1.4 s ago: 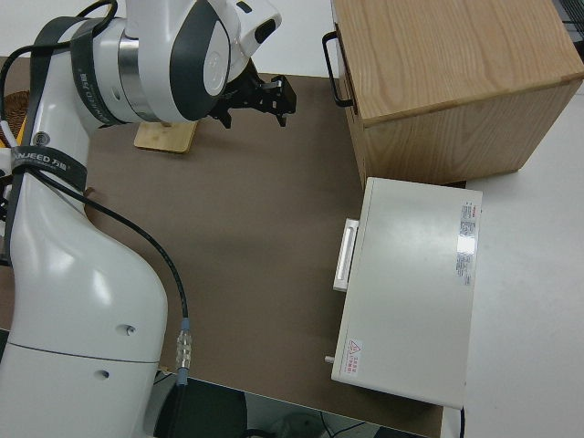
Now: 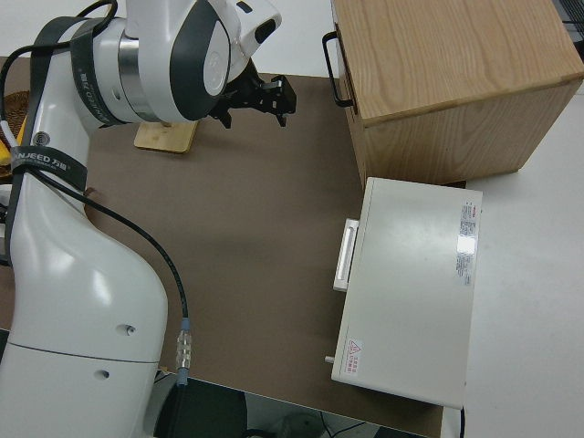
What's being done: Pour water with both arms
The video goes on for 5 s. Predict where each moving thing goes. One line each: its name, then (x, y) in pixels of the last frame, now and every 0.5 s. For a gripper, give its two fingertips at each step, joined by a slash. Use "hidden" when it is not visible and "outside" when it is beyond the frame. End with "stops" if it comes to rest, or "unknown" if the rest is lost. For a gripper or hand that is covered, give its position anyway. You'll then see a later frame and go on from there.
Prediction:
robot's left gripper: (20, 234)/(2, 228) (4, 220)/outside outside outside outside outside outside outside outside outside outside

